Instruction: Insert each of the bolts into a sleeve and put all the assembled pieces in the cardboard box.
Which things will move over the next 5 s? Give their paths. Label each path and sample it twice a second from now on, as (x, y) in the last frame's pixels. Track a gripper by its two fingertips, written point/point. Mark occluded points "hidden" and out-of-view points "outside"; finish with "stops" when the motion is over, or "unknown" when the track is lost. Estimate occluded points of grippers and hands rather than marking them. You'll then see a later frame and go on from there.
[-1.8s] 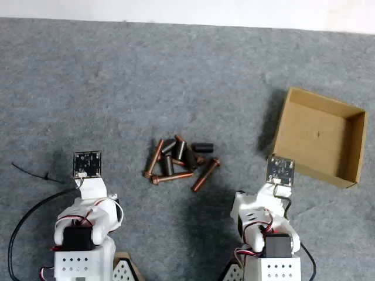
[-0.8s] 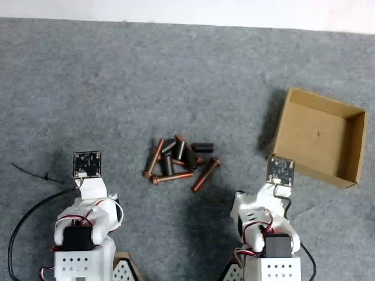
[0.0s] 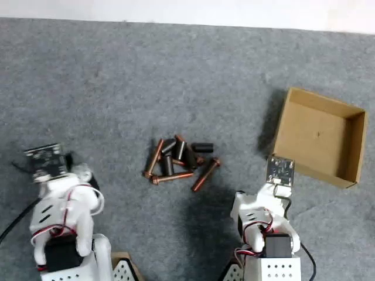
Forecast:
copper bolt: (190, 149) (190, 149) (190, 149) (190, 149) (190, 149) (190, 149) hidden hidden (209, 151) (189, 166) (187, 172)
black sleeve: (180, 150) (180, 150) (180, 150) (180, 150) (180, 150) hidden hidden (179, 139) stops
black sleeve: (190, 159) (190, 159) (190, 159) (190, 159) (190, 159) hidden hidden (182, 155) (183, 155) (181, 152) (180, 150)
left gripper: (71, 155)/(66, 156) (93, 157)/(87, 157) (115, 158)/(109, 157) (115, 162)/(110, 160) (107, 164)/(101, 163) stops
right gripper: (240, 192)/(245, 194) (244, 187)/(249, 188) (248, 182)/(253, 183) (221, 170)/(228, 168) (188, 158)/(199, 152) (183, 154)/(196, 148) (185, 153)/(195, 148) (189, 152)/(197, 149) (202, 153)/(209, 152) (188, 170)/(200, 164) (190, 164)/(204, 156)

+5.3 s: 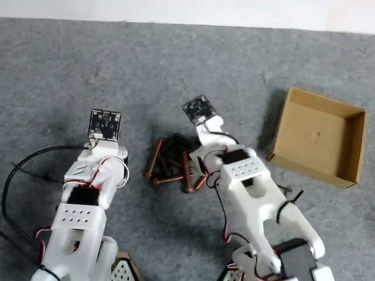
black sleeve: (202, 142) hidden hidden hidden hidden hidden hidden (244, 164) hidden hidden hidden
right gripper: (195, 156)/(209, 148) (193, 154)/(206, 144) (195, 152)/(206, 142) (195, 150)/(205, 142) (196, 149)/(203, 141) (201, 147)/(209, 139) (218, 154)/(226, 148) (241, 167)/(251, 164) (241, 177)/(251, 174) (241, 176)/(251, 174) (239, 175)/(249, 173)

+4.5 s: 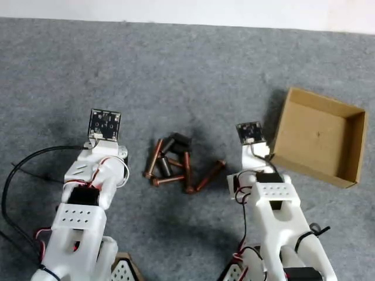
copper bolt: (154, 159) (154, 159) (154, 159) (154, 159) (154, 159) (154, 159) (154, 159) (158, 160) (166, 163) (169, 165) (170, 164)
copper bolt: (188, 173) (188, 173) (188, 173) (188, 173) (188, 173) (188, 173) (188, 173) (189, 173) (190, 174) (194, 175) (197, 175)
black sleeve: (165, 167) (165, 167) (165, 167) (165, 167) (165, 167) (165, 167) (165, 167) (168, 169) (173, 171) (178, 171) (181, 170)
left gripper: (108, 164)/(102, 163) (108, 165)/(102, 164) (108, 166)/(102, 164) (108, 166)/(102, 164) (108, 166)/(102, 164) (108, 166)/(102, 164) (134, 164)/(122, 160) (150, 166)/(136, 160) (155, 169)/(143, 162) (161, 173)/(150, 164) (165, 174)/(155, 164)
right gripper: (241, 176)/(251, 174) (239, 175)/(249, 173) (237, 176)/(247, 173) (237, 176)/(247, 173) (237, 173)/(247, 170) (233, 165)/(242, 162) (233, 163)/(242, 159) stops

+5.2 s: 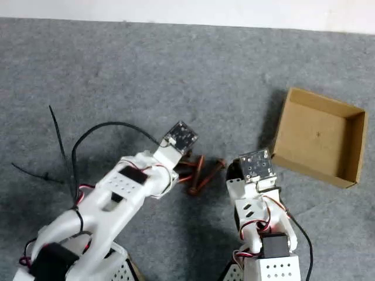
copper bolt: (171, 163) hidden (164, 160) (166, 161) (167, 161) hidden hidden hidden hidden (104, 134) (104, 139)
copper bolt: (178, 162) (180, 160) (179, 160) (179, 160) (179, 160) (178, 159) (174, 156) (168, 152) stops
left gripper: (166, 174)/(156, 164) (165, 170)/(155, 160) (160, 169)/(149, 160) (161, 168)/(152, 158) (162, 167)/(154, 157) (159, 164)/(153, 156) (142, 161)/(137, 155) (106, 159)/(102, 153) (92, 144)/(90, 137) (98, 128)/(90, 123) (99, 118)/(85, 124)

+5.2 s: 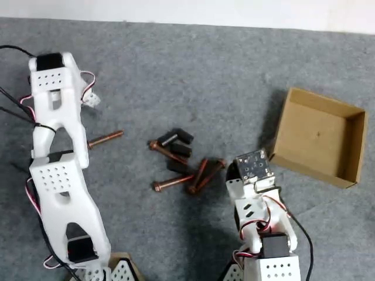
copper bolt: (104, 139) (104, 139) (104, 139) (105, 141) (105, 142) (103, 135) (101, 129) (100, 124) stops
left gripper: (98, 114)/(84, 125) (104, 120)/(89, 136) (111, 128)/(93, 144) (112, 132)/(94, 148) (112, 135)/(92, 149) (110, 134)/(94, 149) (109, 133)/(96, 148) (107, 132)/(96, 147) (101, 127)/(93, 141) (96, 121)/(89, 136) (92, 121)/(87, 131)

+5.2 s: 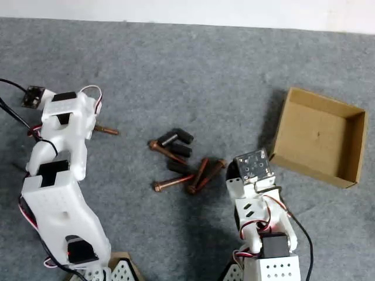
copper bolt: (99, 129) (108, 140) (119, 143) (132, 137) (148, 141) (161, 153) (162, 152) (163, 150) (163, 150) (174, 160) (182, 167)
black sleeve: (237, 164) (233, 162) (219, 163) (197, 168) (185, 172) (185, 172) (185, 171) (186, 170) (187, 169) stops
left gripper: (91, 123)/(88, 130) (102, 132)/(98, 139) (113, 135)/(109, 141) (127, 126)/(123, 132) (146, 129)/(142, 134) (161, 141)/(157, 146) (161, 139)/(156, 144) (160, 136)/(156, 142) (159, 136)/(155, 142) (171, 146)/(166, 152) (180, 154)/(175, 160)
right gripper: (232, 162)/(241, 158) (226, 159)/(236, 155) (212, 163)/(220, 157) (190, 169)/(197, 161) (177, 172)/(183, 164) (177, 172)/(183, 164) (177, 172)/(184, 163) (178, 171)/(185, 162) (179, 170)/(186, 162) stops

